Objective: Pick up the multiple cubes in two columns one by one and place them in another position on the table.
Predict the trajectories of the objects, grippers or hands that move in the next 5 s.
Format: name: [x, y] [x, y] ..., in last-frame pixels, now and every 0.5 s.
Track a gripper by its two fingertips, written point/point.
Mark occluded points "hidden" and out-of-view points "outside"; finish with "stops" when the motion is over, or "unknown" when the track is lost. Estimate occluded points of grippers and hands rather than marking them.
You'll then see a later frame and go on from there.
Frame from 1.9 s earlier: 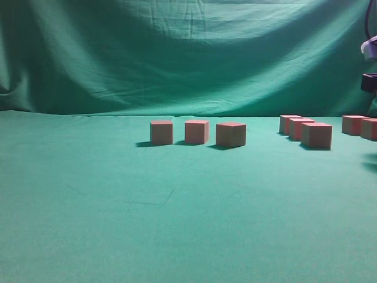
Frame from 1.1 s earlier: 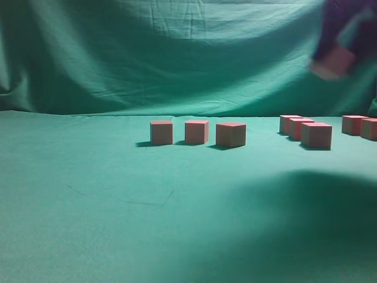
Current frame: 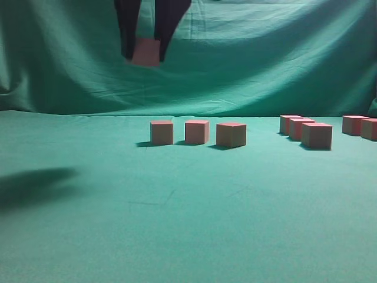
pink cube: [145, 52] [135, 93] [128, 118] [134, 127] [134, 128] [137, 135] [136, 135] [133, 139] stops
black robot gripper: [128, 58]/[162, 61] [117, 100]/[152, 99] [112, 125]/[145, 125] [119, 135]/[149, 135] [119, 136]/[149, 135] [121, 142]/[151, 141] [121, 143]/[151, 141] [115, 144]/[150, 142] [115, 145]/[151, 142] [106, 146]/[157, 142] [88, 147]/[167, 143]

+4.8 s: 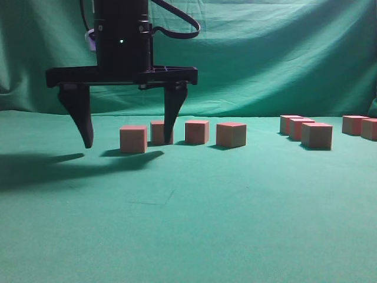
pink cube: [316, 136] [316, 136] [316, 136] [316, 136] [316, 136] [316, 136] [316, 136] [283, 101] [251, 66] [192, 95] [154, 132]
black robot gripper: [88, 147]/[167, 143] outside outside outside outside [296, 115]/[346, 114] [300, 136]/[336, 136] [267, 102]/[302, 98] [235, 68]/[268, 61] [177, 98]/[207, 89] [140, 136]/[167, 126]

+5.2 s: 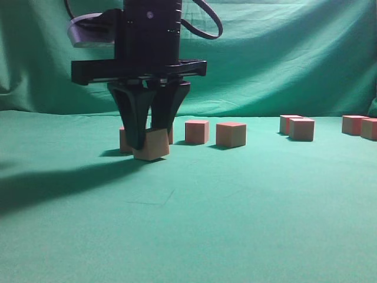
black robot gripper: [137, 148]/[163, 137] [133, 146]/[158, 135] [133, 146]/[158, 135] [133, 147]/[158, 136] [134, 149]/[158, 137] [124, 156]/[168, 141] [107, 109]/[164, 99] [96, 49]/[150, 48] outside outside outside

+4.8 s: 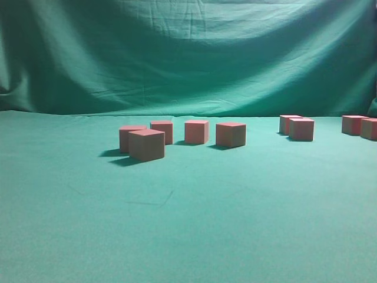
pink cube: hidden hidden hidden hidden hidden [265, 26] [210, 95] [193, 127] [186, 143] [182, 147] [184, 150]
black robot gripper: outside outside outside outside outside [249, 35]/[283, 24] [198, 106]/[224, 93] [183, 139]/[205, 125] [176, 156]/[197, 142] [172, 160]/[193, 145] [168, 170]/[200, 152]

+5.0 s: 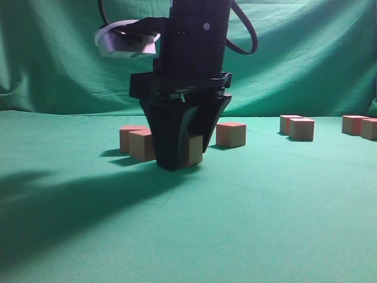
pink cube: [302, 130] [302, 130] [302, 130] [302, 130] [302, 130] [303, 123] [305, 111] [306, 99] hidden hidden [230, 77]
black robot gripper: [168, 170]/[200, 152] [165, 117]/[206, 102] [222, 55]/[263, 45] [280, 73]/[326, 68] [284, 113]/[331, 110] [283, 122]/[325, 120] [288, 112]/[321, 111] [294, 103]/[318, 101] outside outside [213, 81]/[249, 83]

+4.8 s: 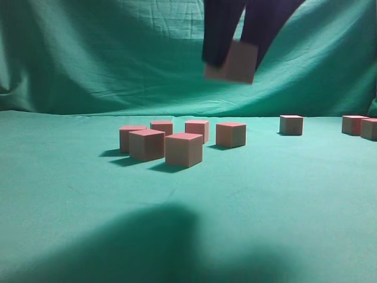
pink cube: [232, 61] [227, 111] [226, 145] [227, 155] [225, 156] stops
black robot gripper: [214, 64]/[250, 67] [211, 116]/[245, 115] [210, 151]/[243, 148] [212, 161]/[245, 157] [199, 166]/[252, 161] [190, 169]/[257, 163] outside outside outside outside [362, 116]/[376, 116]

